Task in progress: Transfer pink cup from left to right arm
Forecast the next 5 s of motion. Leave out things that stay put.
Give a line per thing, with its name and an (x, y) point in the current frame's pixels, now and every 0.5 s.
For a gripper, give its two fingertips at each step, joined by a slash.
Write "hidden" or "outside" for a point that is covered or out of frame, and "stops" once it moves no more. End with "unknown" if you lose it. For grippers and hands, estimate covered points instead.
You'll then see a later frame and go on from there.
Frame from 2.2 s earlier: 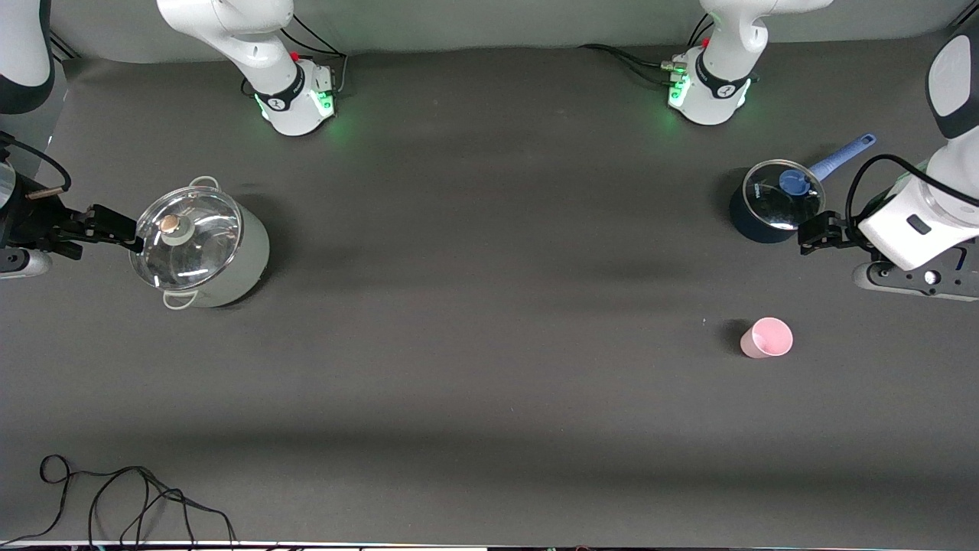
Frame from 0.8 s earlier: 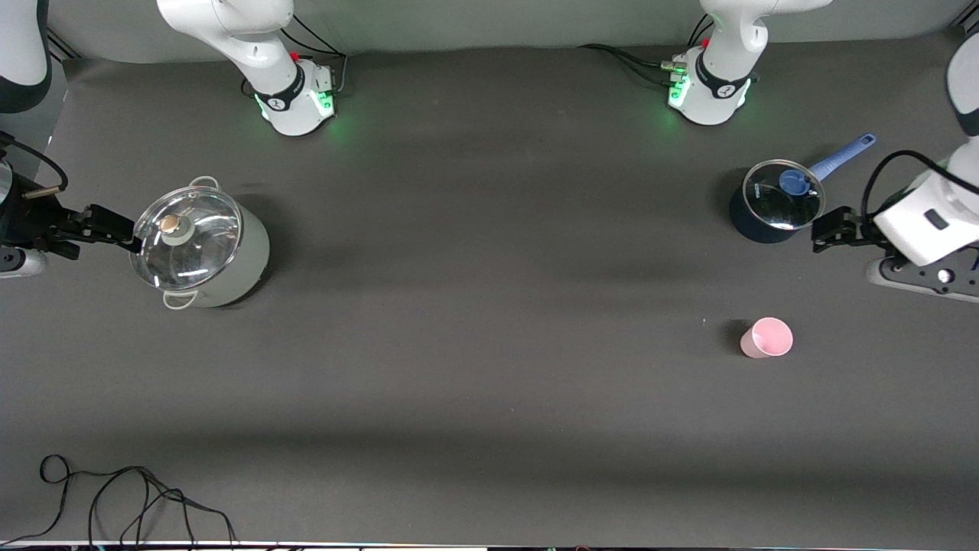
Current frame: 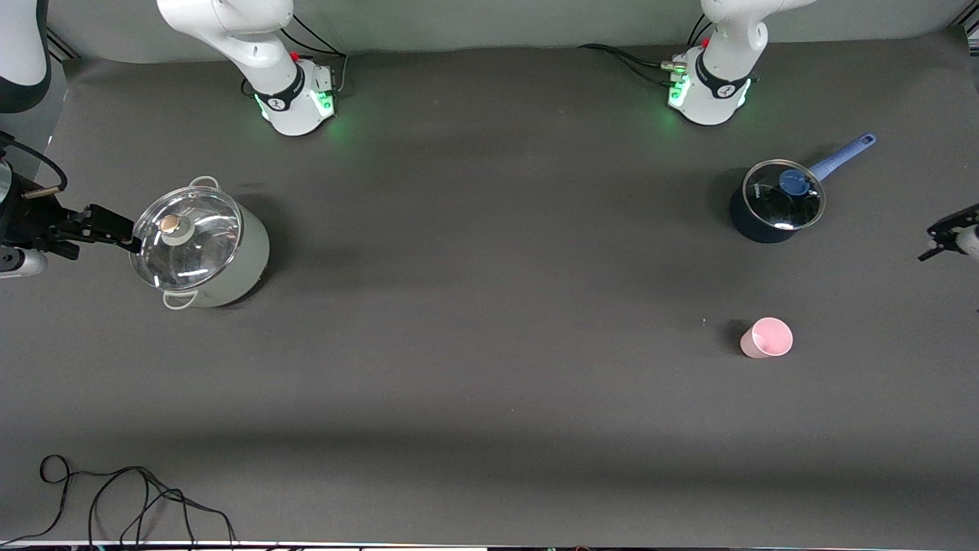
pink cup: (766, 338) (766, 338) (766, 338) (766, 338) (766, 338) (766, 338) (765, 338) (760, 337) (732, 344) (654, 366) (568, 381)
robot's left gripper: (925, 260)/outside (949, 286)/outside (922, 313)/(944, 363) (873, 338)/(894, 382) (821, 330)/(837, 372) (790, 322)/(800, 363) (763, 317)/(770, 357) (741, 323)/(749, 362) (717, 334)/(722, 362) (628, 361)/(633, 390) (551, 380)/(559, 410)

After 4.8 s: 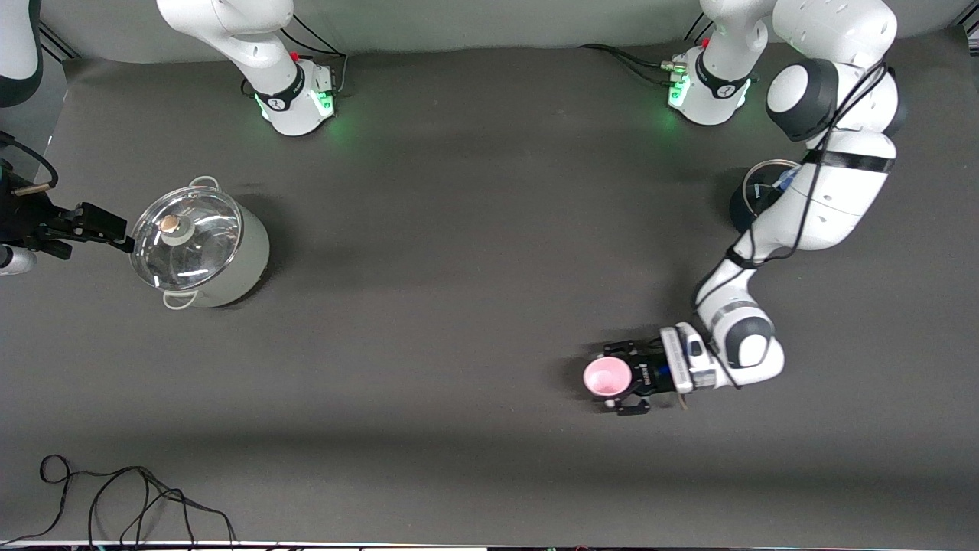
pink cup: (607, 376) (525, 386) (443, 377) (389, 342) (361, 310) stops
robot's left gripper: (583, 370)/(590, 400) (507, 384)/(517, 415) (427, 377)/(442, 410) (369, 340)/(385, 373) (340, 309)/(356, 341) stops
robot's right gripper: (72, 253)/(130, 248) (69, 228)/(118, 245) (72, 208)/(106, 241) (71, 208)/(105, 240) (73, 207)/(108, 239) (130, 219)/(162, 251) (261, 231)/(300, 265) (303, 259)/(343, 293) (317, 276)/(356, 310) (325, 284)/(350, 306) (340, 296)/(341, 297)

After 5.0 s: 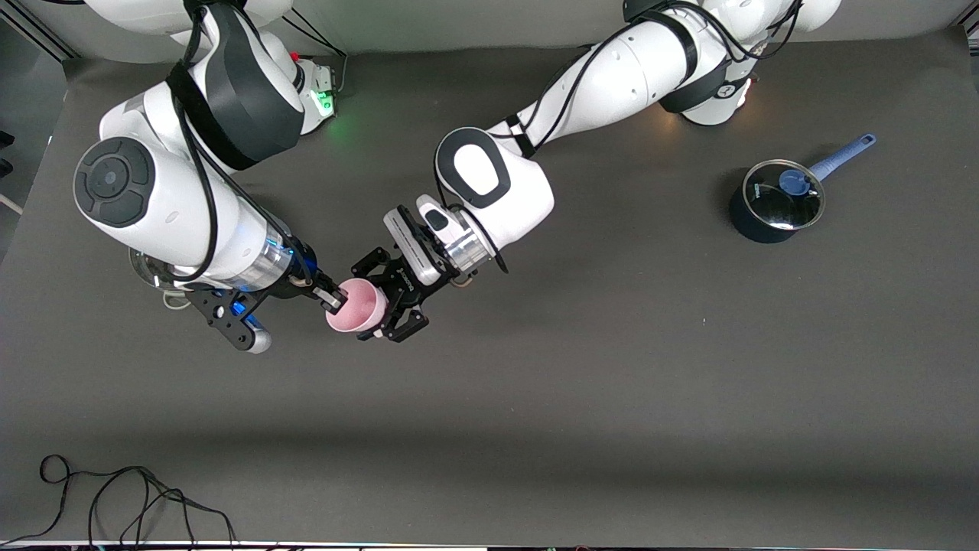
pink cup: (356, 306) (358, 315) (306, 339) (187, 366) (53, 354) (78, 363) (129, 376) (177, 389) (190, 392) stops
robot's left gripper: (339, 309)/(356, 340) (348, 315)/(371, 356) (372, 338)/(399, 383) (454, 349)/(479, 394) (526, 322)/(543, 366) (617, 319)/(622, 363) (757, 285)/(752, 332) (833, 243)/(856, 294) (843, 232)/(905, 245) (861, 248)/(928, 245) (837, 259)/(903, 258)
robot's right gripper: (340, 296)/(341, 297) (338, 304)/(339, 305) (290, 324)/(291, 325) (168, 354)/(169, 354) (23, 350)/(24, 351) (23, 349)/(25, 349) (107, 379)/(108, 378) (158, 397)/(159, 397) (170, 396)/(171, 396) (154, 400)/(182, 393) (128, 394)/(173, 384)

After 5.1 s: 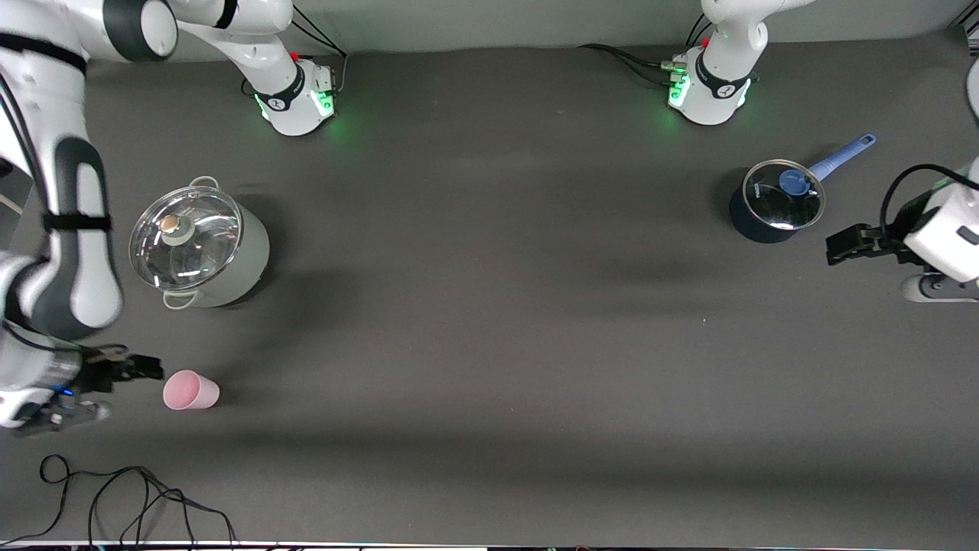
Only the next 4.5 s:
robot's left gripper: (830, 258)/(894, 257) (797, 241)/(860, 242) (812, 244)/(878, 249) (818, 250)/(886, 257) (814, 249)/(880, 255) stops
robot's right gripper: (111, 386)/(158, 374) (52, 315)/(108, 301) (68, 269)/(124, 257) (73, 252)/(129, 241) (67, 251)/(124, 245) (54, 247)/(111, 243) (64, 248)/(120, 246) stops

